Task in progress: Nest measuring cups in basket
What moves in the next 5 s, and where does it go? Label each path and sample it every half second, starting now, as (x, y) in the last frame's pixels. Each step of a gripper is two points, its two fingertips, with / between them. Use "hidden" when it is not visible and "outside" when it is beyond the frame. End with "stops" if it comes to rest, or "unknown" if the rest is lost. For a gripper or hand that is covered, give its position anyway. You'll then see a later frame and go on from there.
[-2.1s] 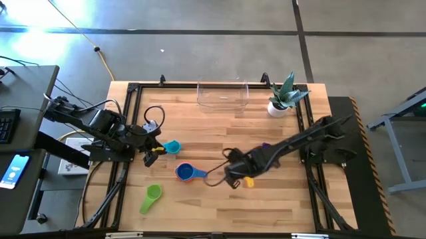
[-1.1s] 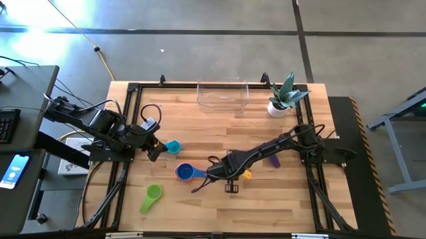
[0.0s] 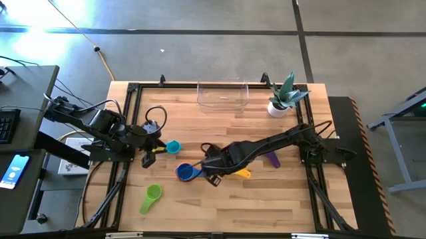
yellow measuring cup: (235, 168) (235, 168) (235, 168) (235, 168) (235, 168) (235, 168) (235, 168) (234, 168) (233, 166) (232, 164) (223, 163)
robot's left gripper: (166, 147)/(167, 151) (183, 146)/(182, 154) (206, 145)/(206, 153) (221, 150)/(220, 157) (227, 159)/(226, 166) (229, 168)/(226, 174) (227, 170)/(224, 176) (226, 170)/(224, 175) (226, 172)/(225, 173) (224, 171)/(224, 171) (218, 159)/(218, 160)
robot's right gripper: (218, 166)/(221, 163) (225, 144)/(229, 141) (230, 122)/(235, 119) (231, 119)/(235, 117) (231, 117)/(235, 115) (231, 117)/(235, 115) (231, 117)/(235, 115) (231, 117)/(235, 115) (231, 117)/(235, 115) (231, 116)/(235, 114) (231, 113)/(236, 111)

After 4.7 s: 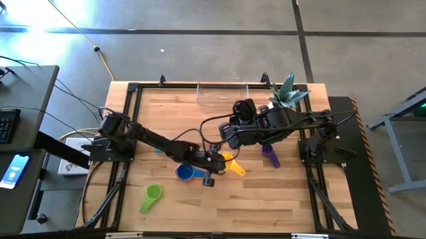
yellow measuring cup: (231, 163) (218, 163) (205, 163) (192, 163) (191, 166) (190, 170) stops
robot's left gripper: (225, 169)/(225, 169) (210, 153)/(210, 153) (190, 156)/(190, 157) (188, 170)/(188, 170) (187, 175)/(187, 175) (187, 174)/(188, 177) (187, 177)/(189, 182) (184, 167)/(185, 171) (168, 150)/(169, 155) (158, 151)/(159, 155) (144, 159)/(146, 164)
robot's right gripper: (231, 116)/(235, 114) (232, 109)/(236, 107) (232, 108)/(236, 105) (232, 108)/(235, 104) (232, 108)/(235, 104) (232, 108)/(235, 104) (232, 107)/(235, 103) (232, 118)/(235, 115) (233, 136)/(236, 134) (235, 146)/(239, 144) (234, 147)/(238, 145)

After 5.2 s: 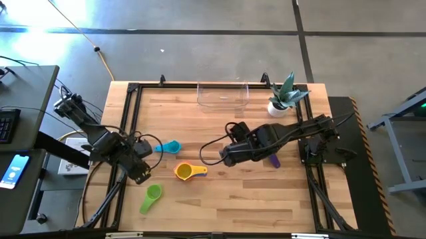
green measuring cup: (151, 197) (151, 197) (151, 197) (151, 197) (151, 197) (151, 197) (150, 197) (150, 197) (151, 197) (161, 191) (177, 178)
robot's left gripper: (143, 164)/(145, 168) (147, 172)/(149, 177) (149, 177)/(152, 182) (150, 178)/(152, 183) (151, 182)/(152, 187) (152, 181)/(153, 186) (155, 181)/(156, 186) (155, 182)/(156, 187) (155, 184)/(155, 185) (159, 182)/(159, 182) (171, 170)/(171, 170)
robot's right gripper: (234, 147)/(238, 145) (234, 148)/(238, 146) (234, 148)/(238, 145) (233, 149)/(237, 147) (232, 150)/(236, 147) (231, 150)/(235, 147) (229, 150)/(233, 148) (229, 151)/(233, 148) (229, 151)/(233, 148) (228, 145)/(232, 142) (228, 131)/(231, 128)

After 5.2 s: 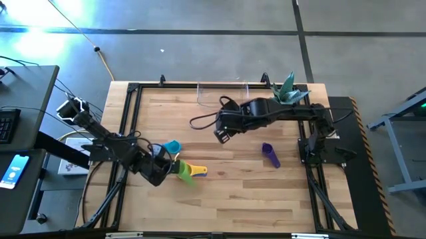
robot's left gripper: (176, 167)/(176, 167) (178, 168)/(178, 168) (179, 171)/(180, 171) (180, 170)/(181, 170) (178, 171)/(181, 170) (178, 171)/(181, 171) (178, 168)/(182, 168) (177, 161)/(179, 163) (166, 153)/(167, 155) (159, 149)/(161, 152) (158, 149)/(160, 152)
robot's right gripper: (228, 126)/(232, 124) (229, 124)/(233, 121) (230, 125)/(233, 122) (230, 126)/(233, 122) (230, 126)/(233, 122) (229, 126)/(232, 122) (228, 137)/(231, 133) (217, 157)/(220, 154) (196, 175)/(200, 173) (186, 185)/(190, 183) (189, 190)/(193, 189)

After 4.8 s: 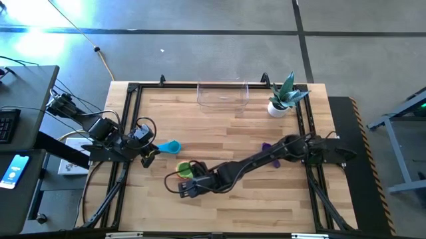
robot's left gripper: (159, 149)/(160, 152) (158, 149)/(160, 152) (158, 149)/(160, 152) (158, 149)/(160, 152) (158, 149)/(160, 152) (158, 149)/(160, 152) (159, 148)/(160, 151) (160, 139)/(162, 142) (160, 130)/(163, 133) (167, 134)/(169, 137) (169, 139)/(172, 142)
robot's right gripper: (188, 189)/(192, 188) (196, 188)/(200, 187) (196, 186)/(200, 185) (195, 183)/(199, 182) (196, 177)/(200, 176) (197, 179)/(201, 178) (183, 170)/(186, 168) (187, 151)/(191, 148) (199, 125)/(202, 122) (215, 107)/(218, 104) (220, 103)/(222, 99)

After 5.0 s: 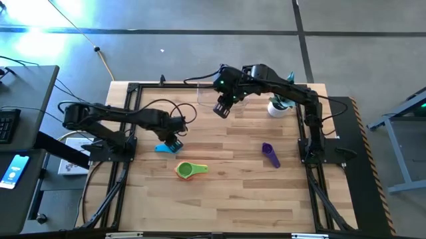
teal measuring cup: (169, 147) (169, 147) (170, 148) (170, 149) (170, 158) (170, 174) (170, 188) (170, 195) (171, 199) (173, 201) (175, 204)
robot's left gripper: (169, 139)/(172, 142) (170, 141)/(172, 144) (173, 143)/(174, 143) (174, 140)/(174, 140) (168, 156)/(168, 156) (167, 173)/(167, 173) (171, 182)/(171, 182) (170, 188)/(170, 188) (173, 192)/(174, 192) (173, 195)/(173, 195) (173, 195)/(176, 197)
robot's right gripper: (220, 103)/(222, 99) (221, 103)/(223, 100) (221, 103)/(223, 100) (221, 103)/(224, 100) (221, 105)/(224, 103) (221, 106)/(225, 104) stops

